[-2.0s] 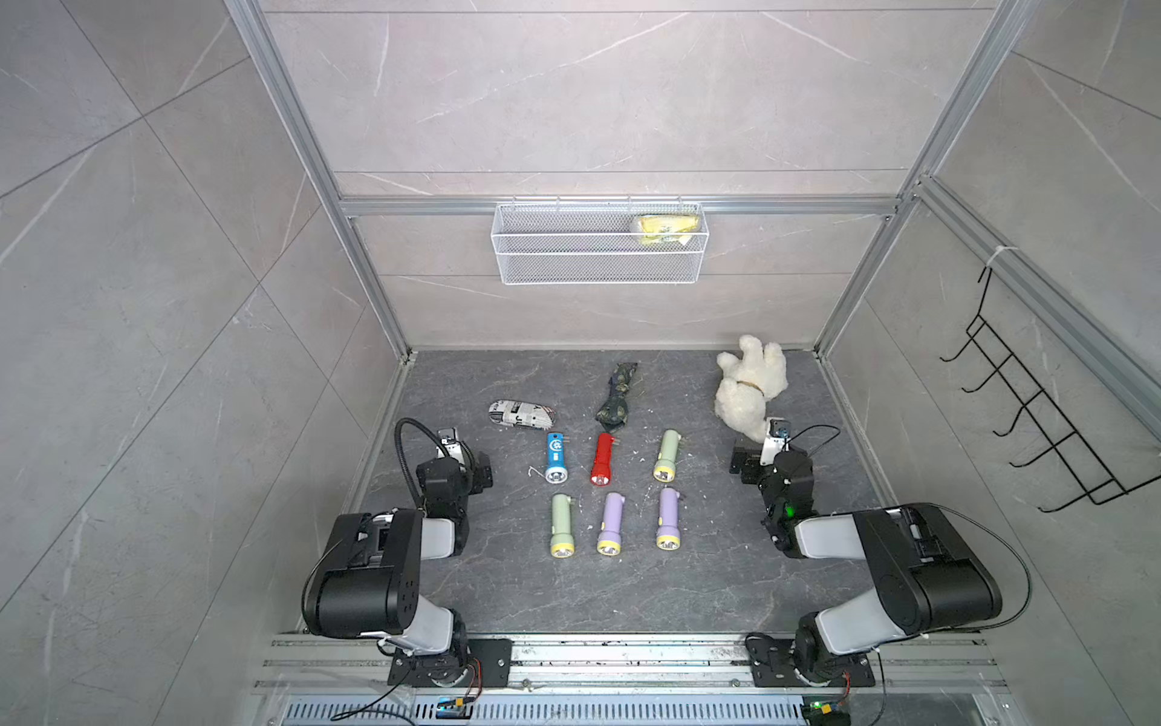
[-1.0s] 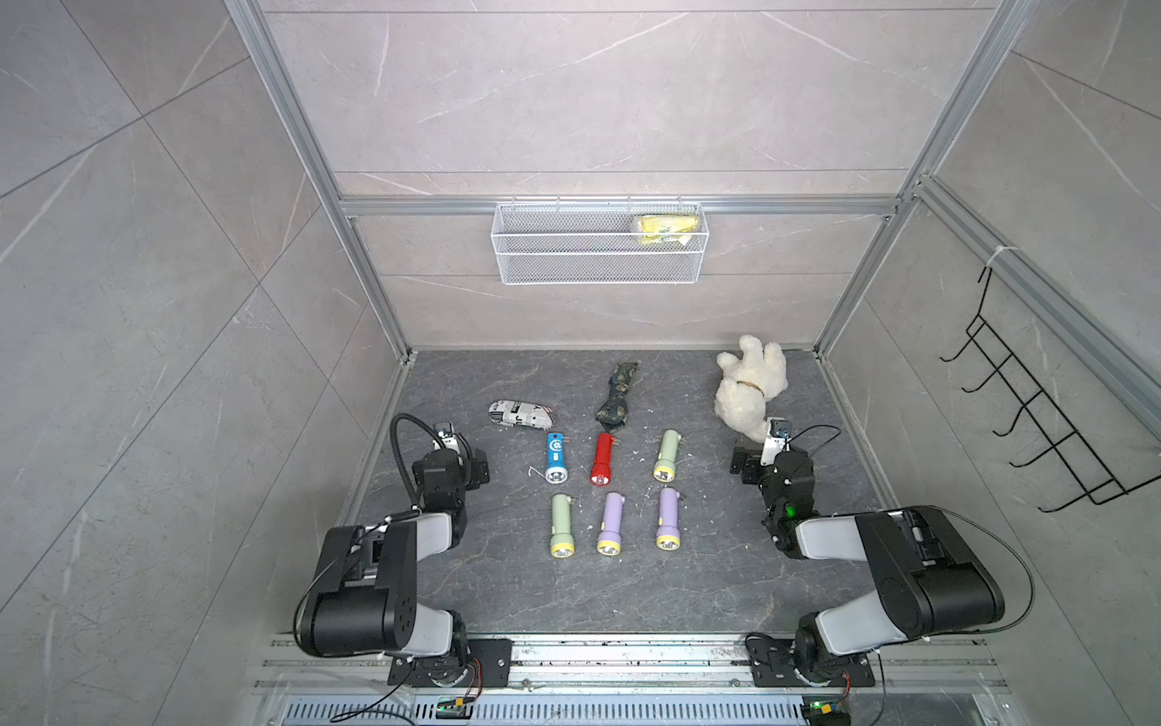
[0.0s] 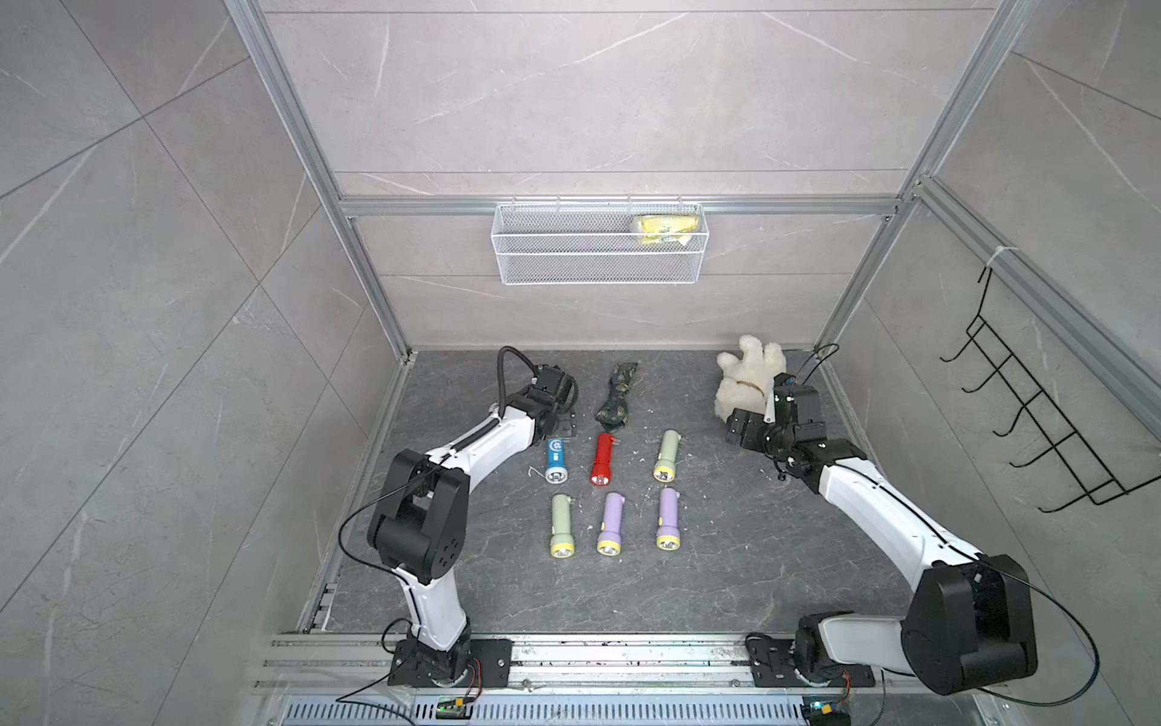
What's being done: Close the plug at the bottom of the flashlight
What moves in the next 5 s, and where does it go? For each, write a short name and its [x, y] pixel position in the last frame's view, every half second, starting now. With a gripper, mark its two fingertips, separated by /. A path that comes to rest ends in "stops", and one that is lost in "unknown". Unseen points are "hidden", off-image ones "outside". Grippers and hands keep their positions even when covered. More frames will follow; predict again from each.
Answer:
blue flashlight: [555, 457] [555, 457] [555, 457] [555, 457] [557, 452] [561, 430] [583, 437] [604, 445] stops
robot's left gripper: [531, 426]/[565, 422] [542, 453]/[571, 449] [545, 448]/[571, 445] [545, 452]/[565, 450] [548, 452]/[563, 451] [558, 394]/[574, 394] [601, 417]/[612, 428] [611, 422]/[621, 438] [617, 430]/[626, 449] stops
robot's right gripper: [729, 421]/[772, 431] [722, 428]/[764, 438] [719, 429]/[761, 438] [719, 429]/[760, 439] [716, 431]/[758, 440] [694, 410]/[731, 416] [654, 413]/[673, 404] [639, 437]/[645, 421] [629, 431]/[632, 415] [623, 437]/[625, 424] [623, 438]/[624, 429]

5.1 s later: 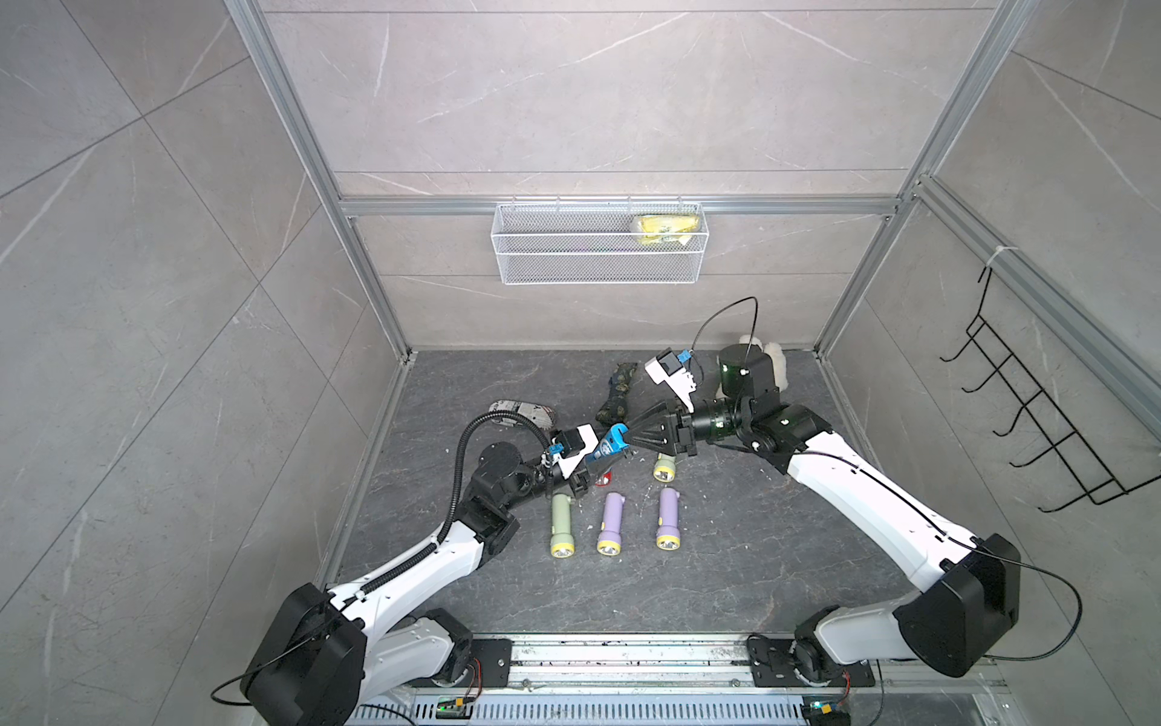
blue flashlight: [608, 450] [606, 452] [607, 456] [614, 467] [621, 476] [621, 477] [620, 476] [619, 476] [619, 476] [612, 466] [595, 443]
robot's left gripper: [616, 431]/[625, 450] [615, 434]/[624, 452] [615, 439]/[624, 457] [618, 448]/[626, 466] [630, 460]/[635, 479] [626, 454]/[631, 473] [626, 454]/[632, 474] [625, 457]/[631, 476] [626, 462]/[630, 481] [626, 450]/[631, 469] [594, 424]/[607, 436]
robot's right gripper: [623, 438]/[624, 430] [622, 436]/[623, 432] [620, 442]/[621, 437] [613, 445]/[615, 439] [612, 464]/[614, 448] [626, 461]/[628, 447] [624, 458]/[625, 447] [621, 452]/[622, 446] [613, 445]/[613, 444] [619, 434]/[626, 427] [643, 421]/[670, 413]

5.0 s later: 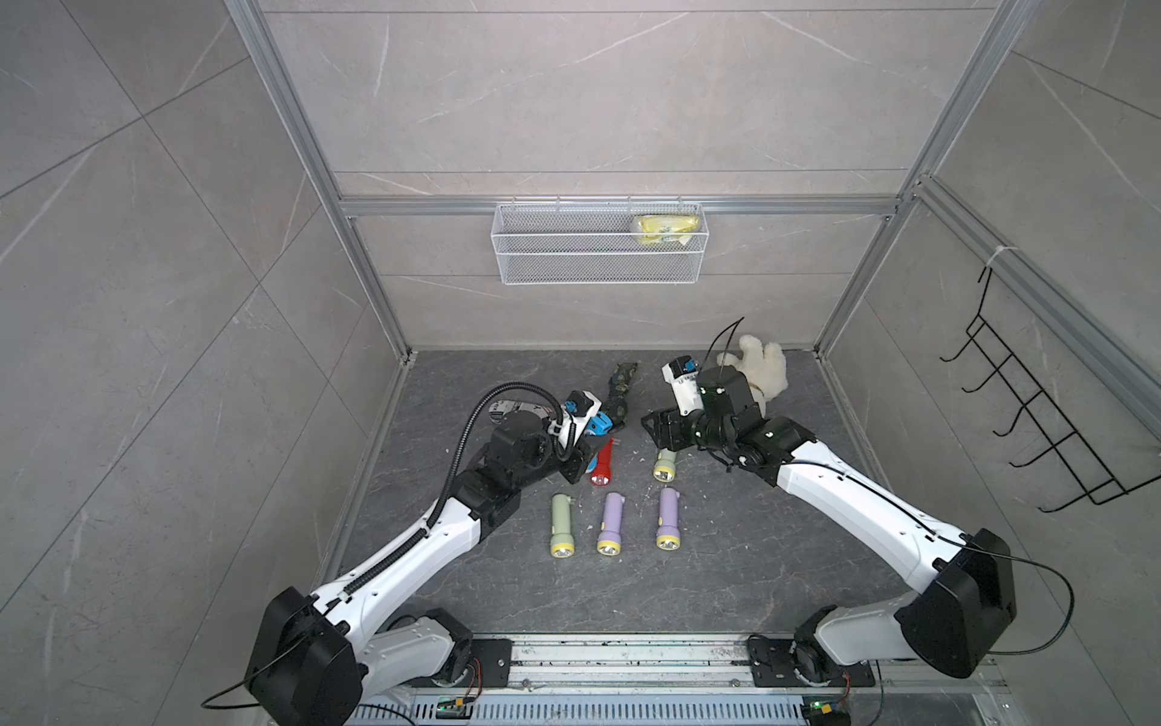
blue flashlight: [595, 443] [539, 446] [537, 461] stops
robot's left gripper: [594, 425]/[607, 437] [538, 429]/[554, 431] [531, 451]/[546, 450] [532, 455]/[547, 454] [529, 456]/[552, 453] [516, 450]/[556, 446] [540, 412]/[581, 411] [577, 440]/[618, 441] [589, 452]/[623, 457] [592, 460]/[615, 463] [598, 459]/[612, 461]
robot's right gripper: [643, 421]/[670, 413] [644, 429]/[686, 419] [648, 439]/[689, 428] [649, 440]/[691, 429] [648, 444]/[689, 433] [647, 444]/[688, 434] [648, 443]/[689, 433] [662, 452]/[704, 443] stops

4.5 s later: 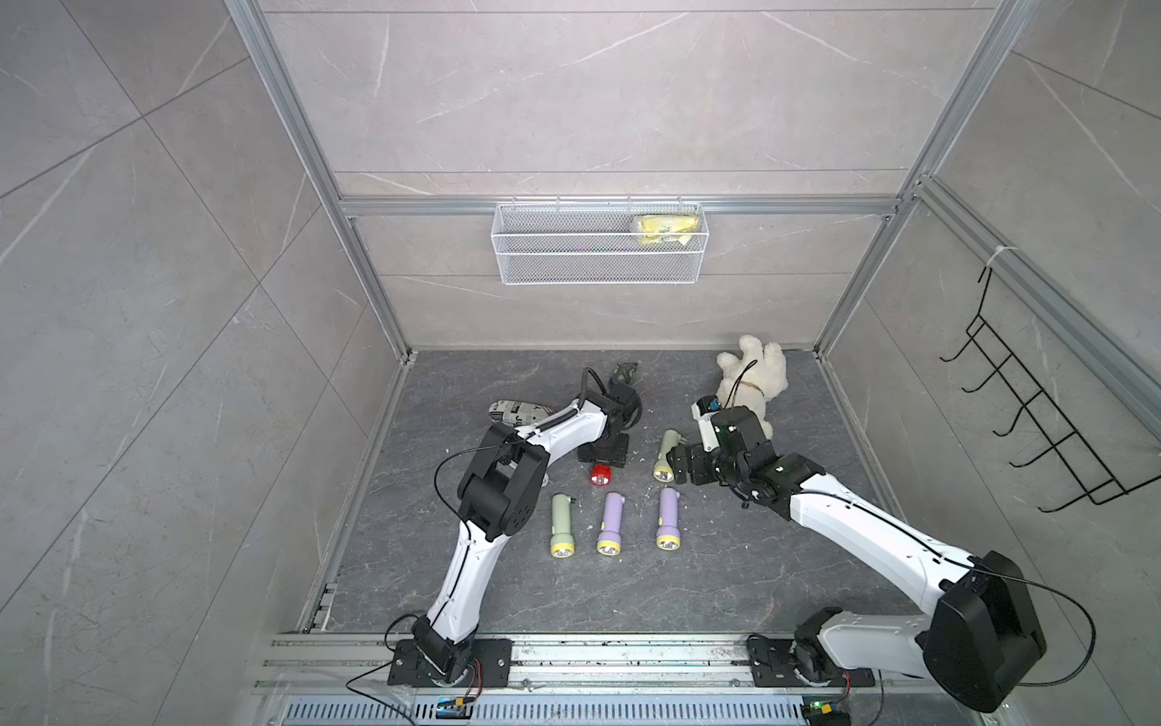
red flashlight: [602, 459] [602, 455] [602, 450] [615, 427] [615, 454] [618, 452] [620, 450] [622, 448] [621, 449] [625, 461] [628, 468]
robot's left gripper: [592, 460]/[615, 463] [598, 459]/[612, 461] [596, 446]/[611, 450] [614, 417]/[627, 426] [616, 443]/[624, 456] [626, 437]/[633, 452] [629, 440]/[636, 455] [628, 440]/[635, 455] [627, 439]/[634, 454] [634, 452]/[640, 468] [639, 456]/[643, 474]
robot's right gripper: [668, 457]/[711, 449] [669, 456]/[711, 449] [672, 446]/[715, 440] [666, 424]/[703, 416] [650, 427]/[661, 415] [643, 435]/[646, 426] [638, 426]/[639, 418] [634, 428]/[635, 422] [633, 425]/[634, 422] [628, 434]/[629, 428] [637, 447]/[635, 436]

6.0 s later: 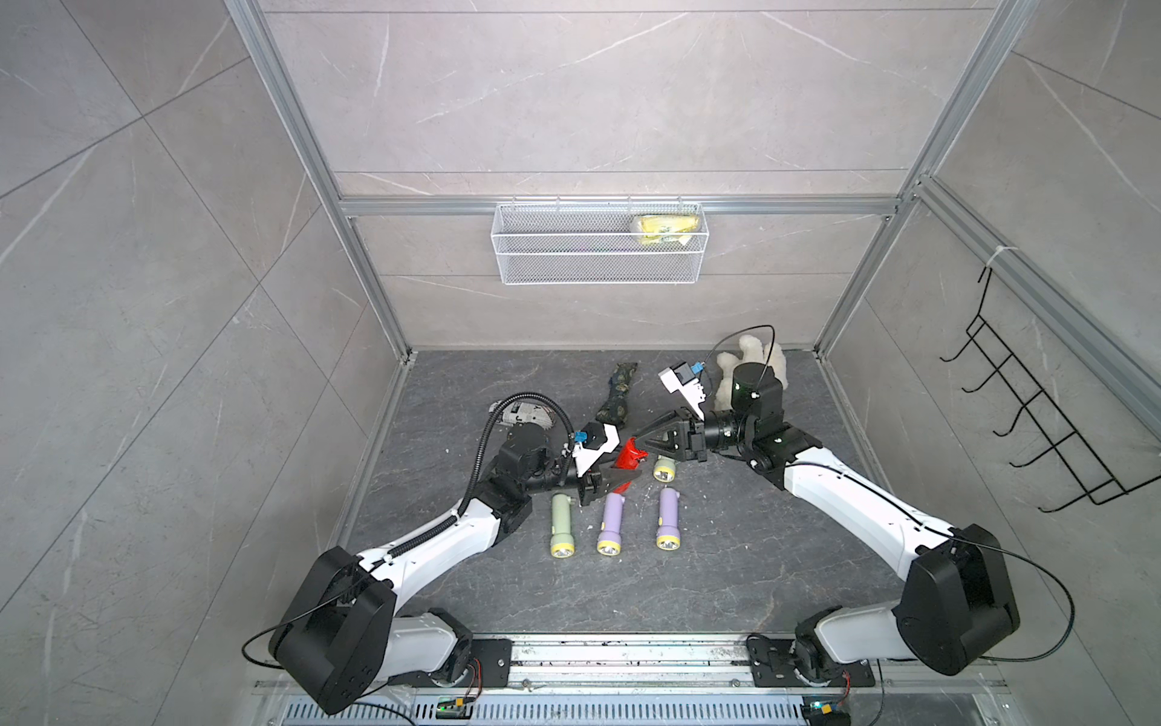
red flashlight: [628, 466] [629, 473] [625, 460] [615, 435] [603, 448] [600, 455] stops
robot's left gripper: [635, 455]/[640, 474] [634, 461]/[639, 479] [637, 455]/[642, 474] [619, 424]/[631, 435] [598, 441]/[613, 441] [597, 452]/[612, 452] [590, 455]/[605, 454] [583, 456]/[612, 454] [575, 441]/[615, 439] [602, 412]/[641, 411] [651, 437]/[684, 443]
robot's right gripper: [634, 444]/[632, 438] [621, 436]/[621, 435] [631, 427]/[636, 424] [660, 432]/[679, 429] [676, 434]/[709, 431] [680, 435]/[713, 430] [681, 435]/[714, 430] [683, 436]/[716, 431] [685, 435]/[718, 430] [698, 441]/[734, 440] [729, 446]/[774, 454]

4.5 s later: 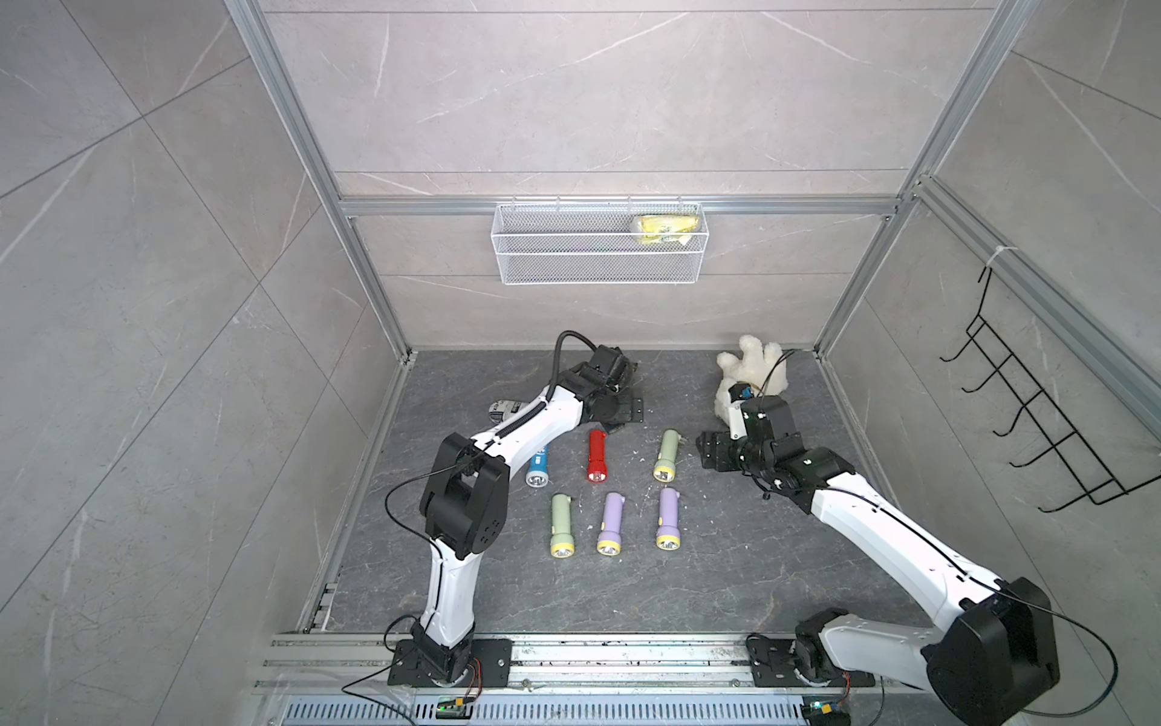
pale green flashlight: [668, 456] [668, 456] [666, 456] [664, 456] [662, 457] [656, 443] [648, 442] [639, 445] [629, 448] stops
robot's left gripper: [602, 412]/[641, 411] [651, 437]/[684, 443] [651, 456]/[676, 462] [655, 459]/[673, 466] [657, 460]/[672, 465] [650, 449]/[664, 455] [637, 410]/[650, 418] [621, 422]/[631, 433] [630, 442]/[638, 457] stops
robot's right gripper: [698, 441]/[734, 440] [729, 446]/[773, 454] [729, 444]/[771, 455] [726, 445]/[768, 457] [726, 445]/[768, 457] [724, 428]/[765, 441] [693, 406]/[721, 409] [670, 407]/[683, 400] [650, 419]/[655, 408] [642, 429]/[643, 420] [642, 427]/[642, 421]

